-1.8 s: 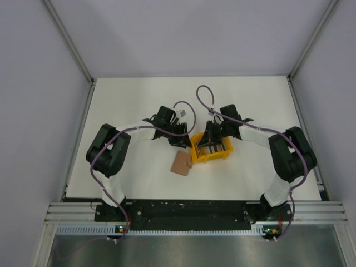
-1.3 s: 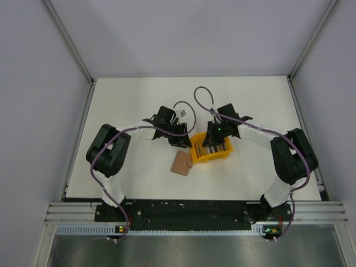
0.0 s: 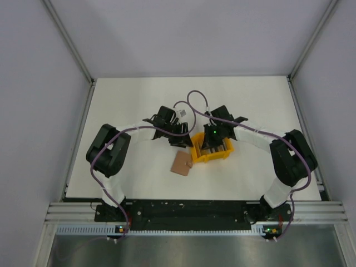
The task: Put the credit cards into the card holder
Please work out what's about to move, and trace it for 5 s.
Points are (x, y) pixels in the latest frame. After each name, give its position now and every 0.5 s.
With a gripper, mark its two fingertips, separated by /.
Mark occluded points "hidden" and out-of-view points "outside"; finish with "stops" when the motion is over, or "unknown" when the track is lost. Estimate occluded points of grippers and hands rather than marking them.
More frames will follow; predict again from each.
gold credit card: (203, 149) (203, 147) (203, 146) (201, 145) (200, 144) (199, 144) (200, 143) (201, 138) (201, 144) (200, 151) (201, 155)
robot's left gripper: (186, 146)/(193, 146) (184, 143)/(192, 142) (183, 144)/(191, 143) (182, 144)/(190, 144) (182, 144)/(190, 143) (182, 144)/(190, 143) (182, 144)/(190, 143) (181, 144)/(189, 143) (173, 141)/(184, 140) (155, 144)/(169, 140) (154, 147)/(168, 144)
robot's right gripper: (203, 148)/(203, 148) (207, 144)/(207, 144) (202, 144)/(202, 144) (202, 143)/(202, 143) (200, 141)/(200, 141) (199, 142)/(199, 142) (201, 140)/(201, 140) (203, 137)/(203, 137) (204, 142)/(204, 142) (200, 150)/(200, 150) (204, 149)/(204, 149)

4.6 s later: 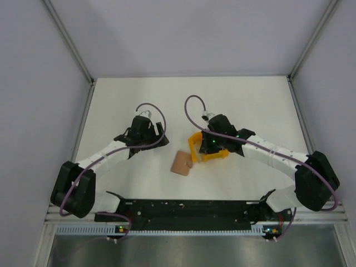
yellow plastic bin: (210, 146) (213, 143) (217, 141) stops
gold credit card: (199, 152) (202, 156) (205, 159) (208, 165) (209, 173) (204, 168) (195, 163) (188, 160) (193, 163) (196, 164) (196, 165)
robot's left gripper: (154, 145)/(168, 141) (154, 148)/(168, 144) (156, 151)/(170, 148) (155, 151)/(168, 148) (151, 150)/(165, 147) (151, 152)/(165, 149) (151, 153)/(165, 150) (152, 156)/(167, 152) (159, 158)/(173, 156) (165, 163)/(171, 162) (170, 166)/(170, 166)
robot's right gripper: (200, 151)/(200, 151) (206, 148)/(206, 148) (210, 151)/(210, 151) (208, 168)/(208, 168) (208, 171)/(208, 171) (206, 169)/(206, 169) (186, 159)/(186, 159) (189, 160)/(189, 160) (198, 161)/(198, 161) (197, 163)/(197, 163) (199, 166)/(199, 166)

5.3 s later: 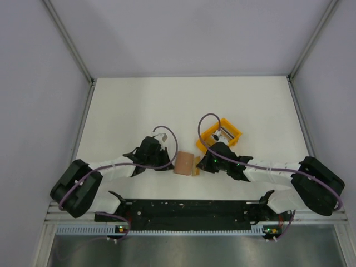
gold credit card: (196, 166) (195, 164) (193, 161) (192, 160) (188, 159) (182, 158) (181, 162) (180, 164) (181, 164) (181, 163) (192, 152)
robot's left gripper: (173, 167)/(173, 167) (176, 167)/(176, 167) (176, 166)/(176, 166) (176, 166)/(176, 166) (175, 165)/(177, 165) (164, 161)/(173, 161) (156, 162)/(164, 161) (150, 164)/(162, 161) (160, 163)/(169, 161) (166, 162)/(167, 162) (166, 161)/(166, 161)
robot's right gripper: (198, 165)/(198, 165) (196, 164)/(196, 164) (194, 159)/(194, 159) (192, 160)/(192, 160) (188, 158)/(188, 158) (181, 158)/(181, 158) (180, 163)/(180, 163) (181, 163)/(181, 163) (181, 163)/(181, 163) (181, 162)/(181, 162) (193, 151)/(193, 151)

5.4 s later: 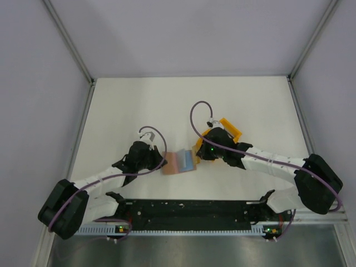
gold credit card: (196, 155) (196, 157) (195, 157) (188, 157) (180, 155) (174, 153) (173, 157) (181, 159) (181, 159) (183, 160) (185, 160)
robot's right gripper: (197, 154)/(197, 154) (197, 156)/(197, 156) (196, 157)/(196, 157) (192, 156)/(192, 156) (184, 155)/(184, 155) (175, 152)/(175, 152) (172, 155)/(172, 155) (185, 159)/(185, 159) (187, 158)/(187, 158) (184, 159)/(184, 159) (187, 160)/(187, 160)

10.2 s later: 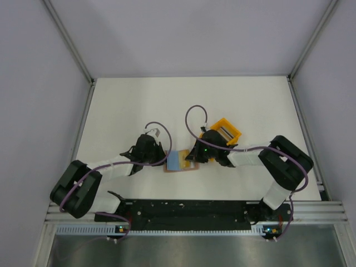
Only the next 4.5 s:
gold credit card: (185, 159) (181, 160) (179, 160) (178, 161) (177, 161) stops
robot's right gripper: (186, 159)/(186, 159) (181, 160)/(181, 160) (180, 161)/(184, 161) (180, 161)/(184, 161) (177, 162)/(181, 162) (175, 161)/(178, 161) (180, 154)/(184, 153) (200, 143)/(206, 143) (206, 145)/(212, 144) (208, 146)/(210, 146)

